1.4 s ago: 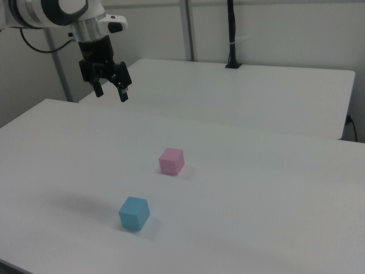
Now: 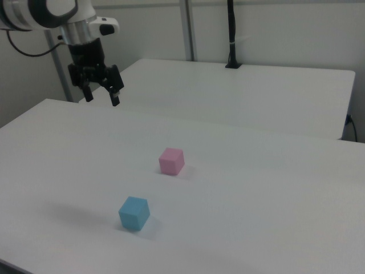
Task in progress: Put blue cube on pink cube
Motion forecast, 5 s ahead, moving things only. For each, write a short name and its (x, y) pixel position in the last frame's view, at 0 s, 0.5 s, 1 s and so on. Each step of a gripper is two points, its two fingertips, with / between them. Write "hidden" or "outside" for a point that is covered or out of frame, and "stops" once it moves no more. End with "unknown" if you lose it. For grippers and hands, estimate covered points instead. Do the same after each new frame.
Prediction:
blue cube: (135, 214) (135, 214) (135, 214) (135, 214) (135, 214) (135, 214) (134, 212) (133, 209) (130, 197) (118, 157) (111, 135)
gripper: (115, 105)/(91, 102) (97, 118)/(70, 114) (118, 129)/(87, 126) (124, 161)/(95, 157) (134, 196)/(107, 191) (144, 209)/(117, 205) (147, 215)/(121, 211) (145, 218)/(128, 216) (142, 207)/(125, 204) (125, 154)/(107, 153) (119, 138)/(101, 137)

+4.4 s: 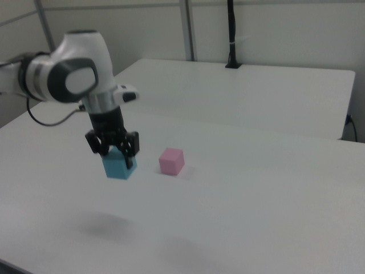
blue cube: (119, 163) (112, 140) (119, 131) (135, 132) (152, 133) (160, 135) (165, 139) (169, 143) (170, 144) stops
gripper: (131, 170)/(113, 169) (119, 139)/(100, 138) (136, 124)/(119, 123) (156, 119)/(140, 118) (164, 131)/(149, 130) (170, 142)/(155, 140) (177, 147)/(162, 146) (179, 148)/(164, 147) (180, 149)/(162, 147) (182, 149)/(159, 147) (177, 125)/(153, 124)

